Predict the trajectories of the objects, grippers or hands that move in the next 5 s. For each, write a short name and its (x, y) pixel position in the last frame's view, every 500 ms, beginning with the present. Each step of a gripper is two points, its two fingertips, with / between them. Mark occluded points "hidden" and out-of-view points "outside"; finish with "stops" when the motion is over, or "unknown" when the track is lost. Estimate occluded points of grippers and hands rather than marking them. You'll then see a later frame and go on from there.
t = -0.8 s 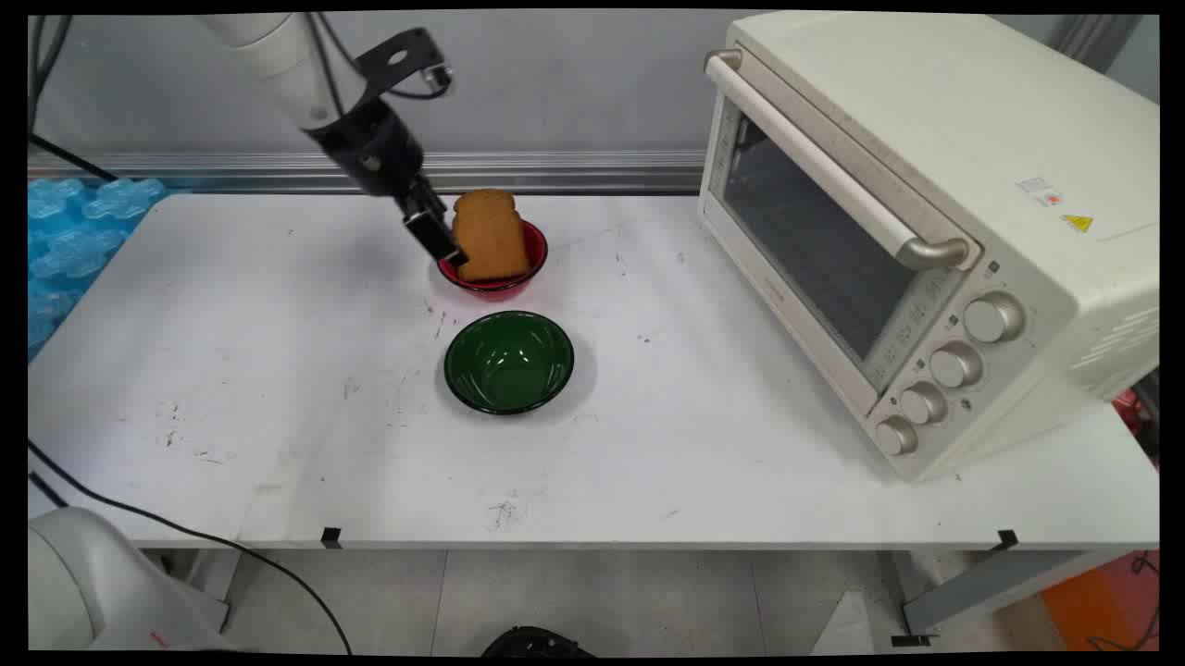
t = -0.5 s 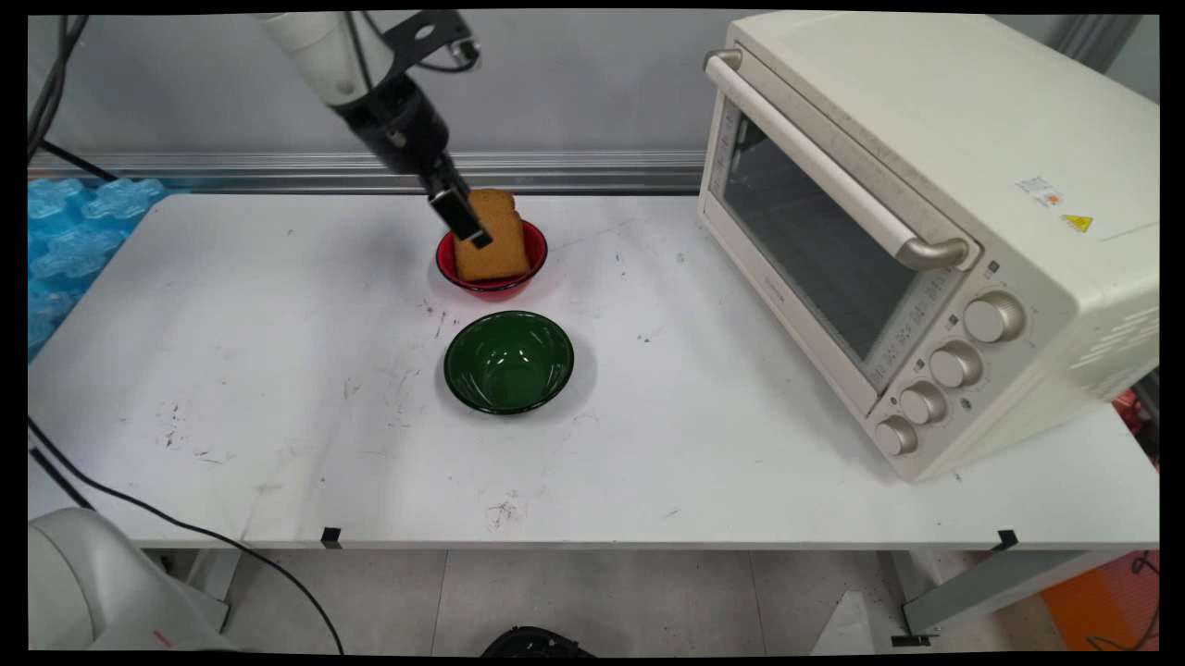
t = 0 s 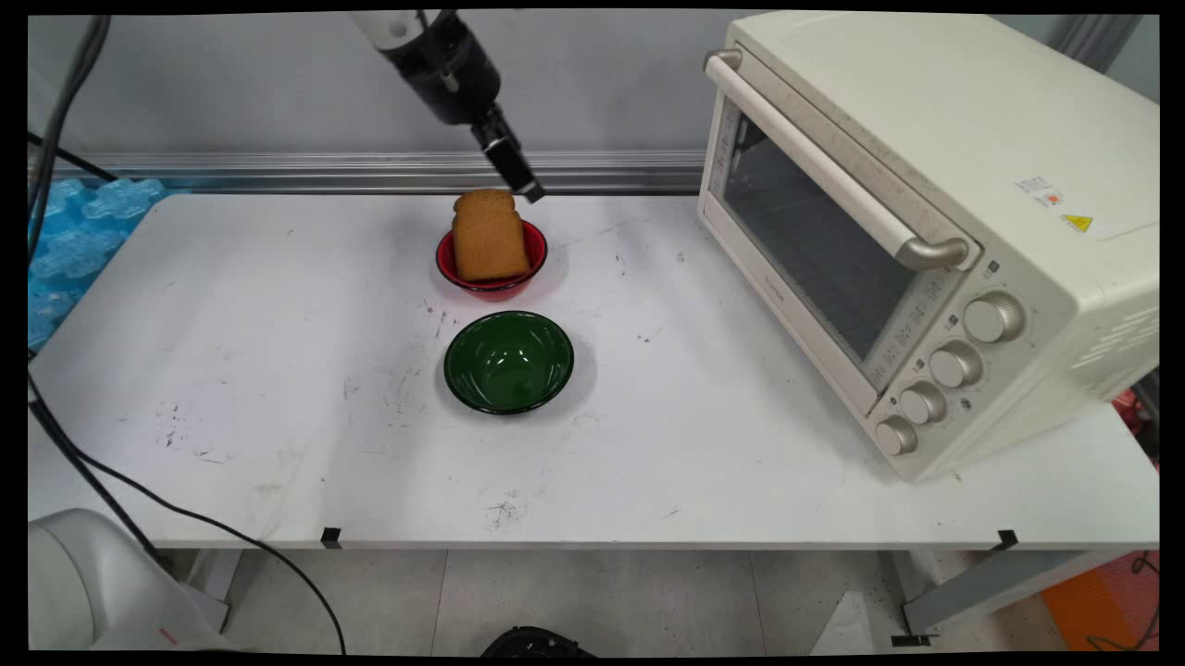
black robot gripper: (533, 200)/(537, 191) (578, 161)/(582, 153) (623, 123)/(626, 115) (665, 92)/(669, 84) (705, 73)/(710, 64) (742, 69)/(746, 62) (770, 78)/(774, 69) (781, 93)/(785, 84) (786, 107)/(790, 98) (786, 116)/(789, 106) (772, 131)/(776, 122)

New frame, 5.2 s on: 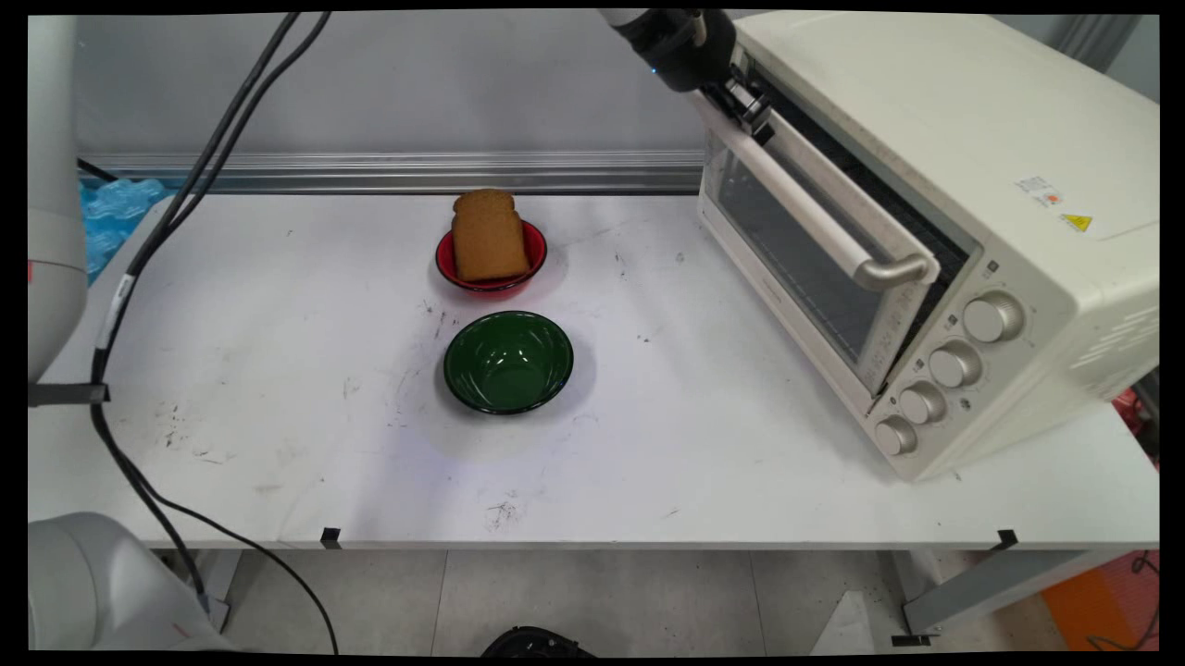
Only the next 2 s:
cream toaster oven door with glass and handle: (802, 229) (779, 240) (755, 255) (735, 270) (718, 286)
black robot gripper: (763, 141)/(767, 131) (728, 174)/(732, 164) (690, 201)/(693, 192) (657, 224)/(660, 215) (626, 247)/(630, 238)

